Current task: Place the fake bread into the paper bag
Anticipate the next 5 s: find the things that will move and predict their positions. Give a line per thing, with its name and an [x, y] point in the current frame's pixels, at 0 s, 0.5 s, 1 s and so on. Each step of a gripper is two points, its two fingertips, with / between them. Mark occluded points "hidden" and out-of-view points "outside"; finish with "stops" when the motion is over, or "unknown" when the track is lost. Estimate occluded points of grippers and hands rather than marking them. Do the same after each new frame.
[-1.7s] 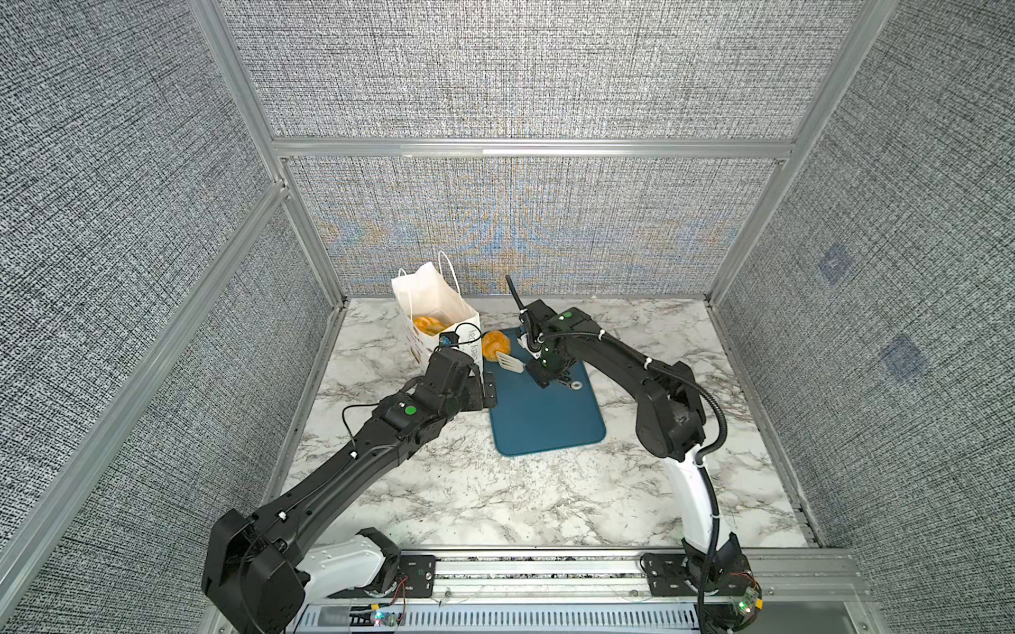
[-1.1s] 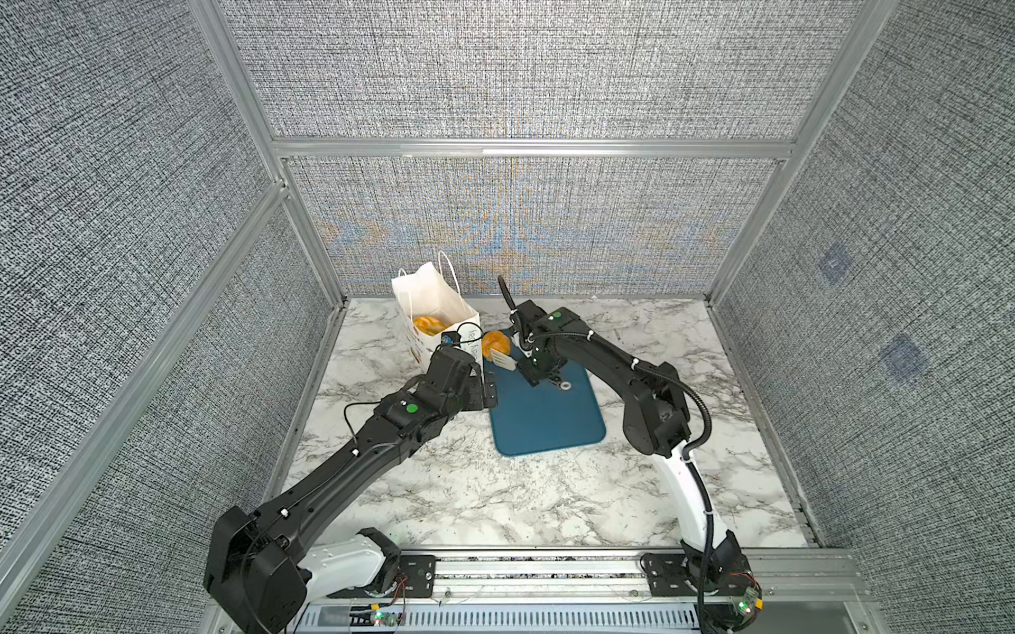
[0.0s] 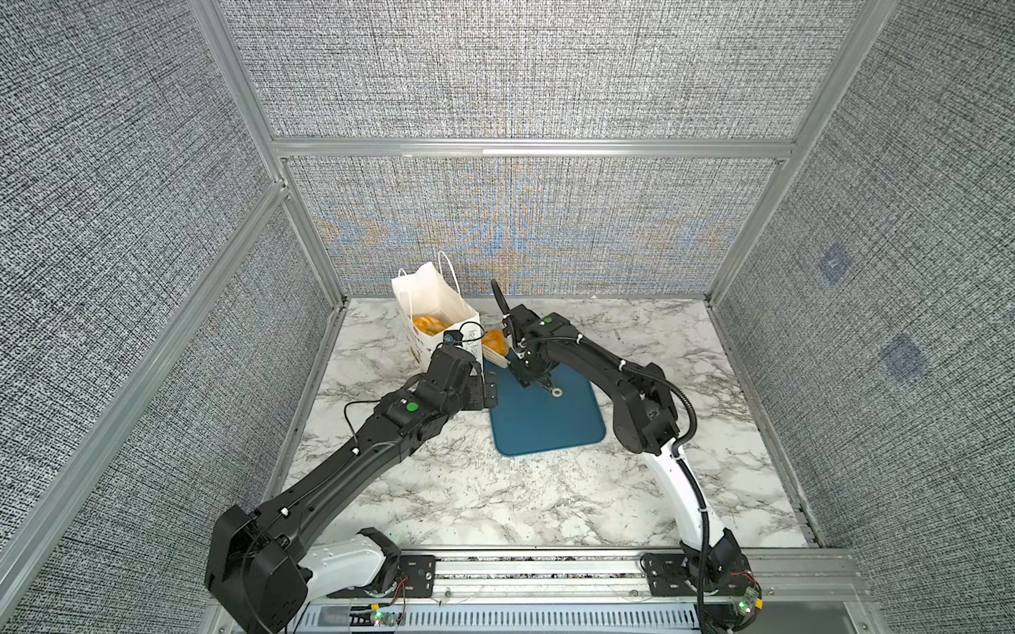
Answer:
golden fake bread: [496, 342] [496, 341] [500, 346] [504, 353] [506, 351] [505, 331] [501, 302] [489, 278] [452, 276] [442, 290] [438, 299]
metal tongs with white tips: [519, 361] [517, 360] [523, 364] [533, 371] [538, 371] [540, 356] [538, 332] [530, 313] [501, 314] [490, 324] [484, 328]
left gripper: [446, 379]/[487, 376] [446, 377]/[487, 374] [445, 376]/[486, 373] [443, 374]/[484, 371] [441, 368]/[484, 365] [442, 356]/[486, 354] [435, 341]/[482, 339] [412, 327]/[464, 324] [387, 331]/[442, 328] [378, 337]/[434, 333] [374, 341]/[429, 336]
right gripper: [522, 376]/[533, 363] [522, 373]/[532, 363] [529, 374]/[536, 367] [539, 378]/[545, 371] [545, 378]/[551, 371] [547, 363]/[553, 357] [547, 343]/[555, 336] [542, 327]/[550, 319] [515, 331]/[523, 323] [505, 338]/[512, 330] [497, 342]/[506, 333]

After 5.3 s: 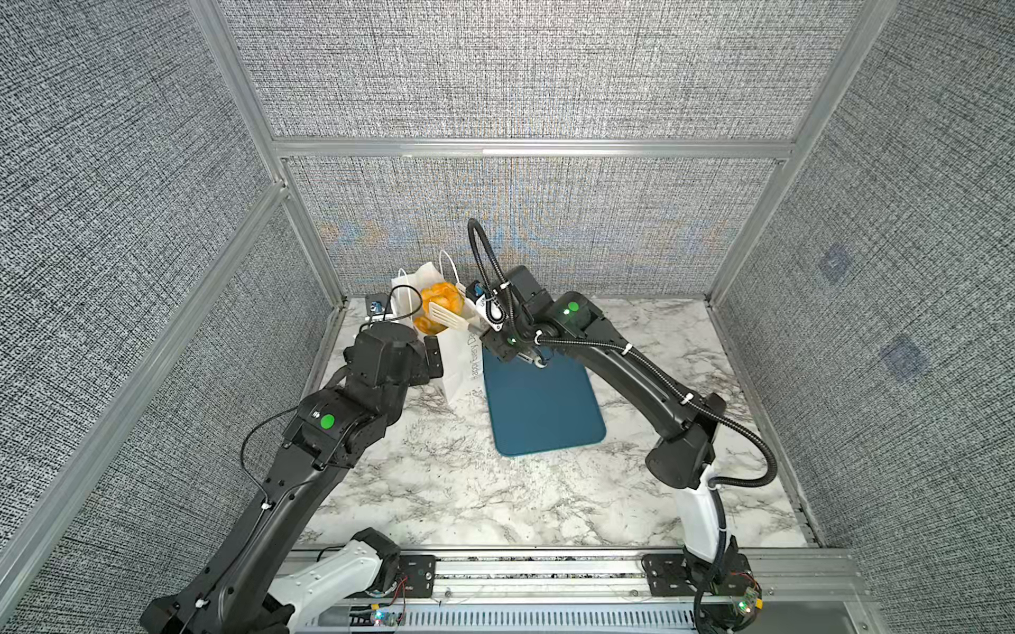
golden fake bread: [441, 300] [435, 315] [431, 325] [431, 325] hidden [431, 325] stops
metal tongs with white tips: [484, 327] [494, 321] [510, 317] [542, 320] [585, 330] [625, 349] [638, 365] [628, 366] [620, 372] stops
left gripper: [376, 341]/[431, 336] [384, 337]/[439, 333] [392, 333]/[448, 329] [412, 329]/[466, 327] [446, 331]/[495, 330] [474, 338]/[520, 340] [488, 345]/[532, 348] [490, 344]/[534, 348] [491, 343]/[536, 346] [492, 343]/[535, 347] [483, 349]/[525, 351]
right gripper: [495, 341]/[506, 330] [501, 337]/[516, 323] [516, 334]/[535, 319] [549, 336]/[570, 321] [589, 345]/[610, 334] [625, 363]/[645, 356] [633, 377]/[652, 372] [624, 378]/[643, 373] [616, 382]/[636, 378] [613, 385]/[636, 381] [608, 385]/[642, 383]

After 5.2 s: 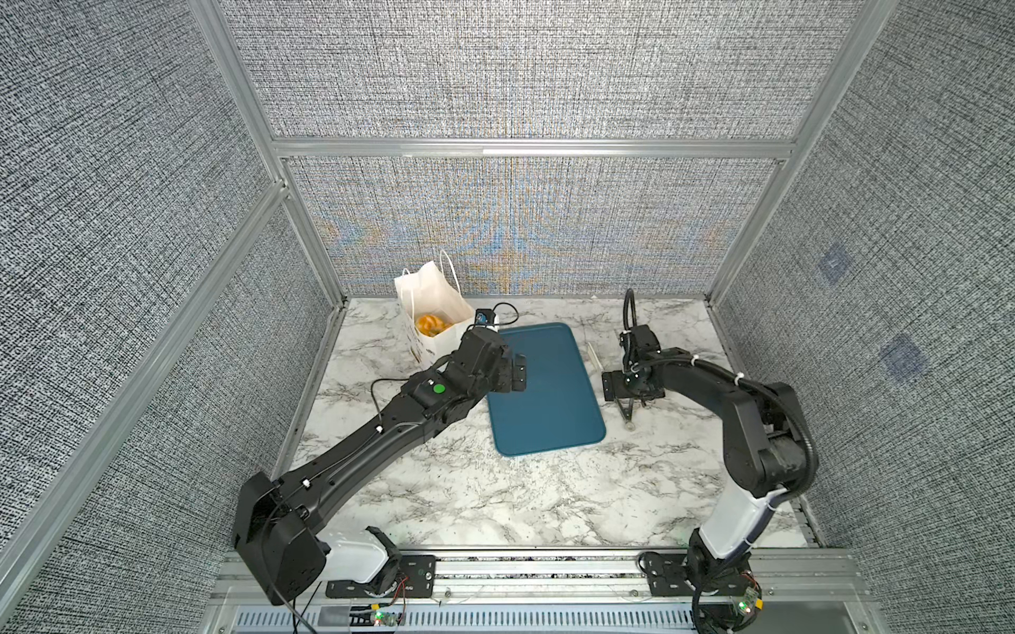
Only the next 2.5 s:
left gripper: [477, 352]/[519, 353] [420, 371]/[465, 368] [371, 396]/[423, 385] [354, 395]/[401, 382] [360, 387]/[406, 382] [360, 385]/[406, 380]
right gripper: [606, 385]/[645, 384] [638, 388]/[676, 388] [660, 390]/[698, 395] [657, 380]/[695, 388] stops

